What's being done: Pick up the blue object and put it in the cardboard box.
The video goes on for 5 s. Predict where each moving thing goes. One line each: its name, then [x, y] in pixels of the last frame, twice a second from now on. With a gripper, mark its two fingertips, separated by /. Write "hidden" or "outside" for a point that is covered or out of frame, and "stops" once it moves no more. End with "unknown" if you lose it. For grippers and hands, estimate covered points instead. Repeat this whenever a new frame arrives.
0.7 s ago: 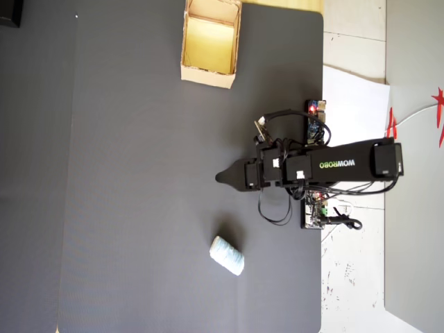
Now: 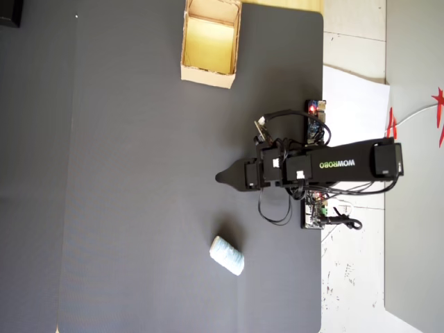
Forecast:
light blue spool of thread: [227, 255] [227, 255] [227, 255] [227, 255] [227, 255] [227, 255] [227, 255] [227, 255] [227, 255] [223, 263] [217, 277]
black robot gripper: [216, 178]/[219, 178] [216, 178]/[219, 178] [216, 178]/[219, 178] [216, 178]/[219, 178] [216, 178]/[219, 178] [216, 179]/[219, 179] [218, 196]/[221, 196] [228, 225]/[230, 221] [236, 241]/[238, 235] [232, 261]/[235, 250] [218, 289]/[224, 268]

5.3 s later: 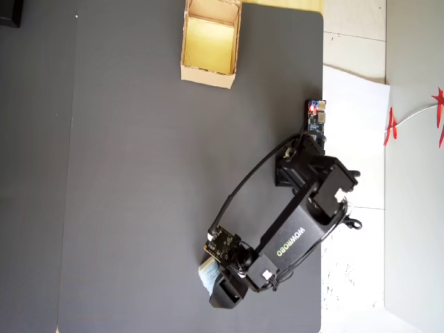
light blue spool of thread: [216, 280] [204, 284] [212, 246] [216, 204] [215, 142] [214, 77] [210, 30] [205, 20] stops
black robot gripper: [211, 304]/[221, 275] [199, 300]/[207, 280] [206, 259]/[211, 246] [209, 212]/[212, 207] [207, 144]/[211, 149] [209, 71]/[213, 90] [209, 19]/[211, 48] [208, 31]/[211, 60] [198, 105]/[203, 121] [208, 148]/[215, 157] [214, 157]/[222, 164]

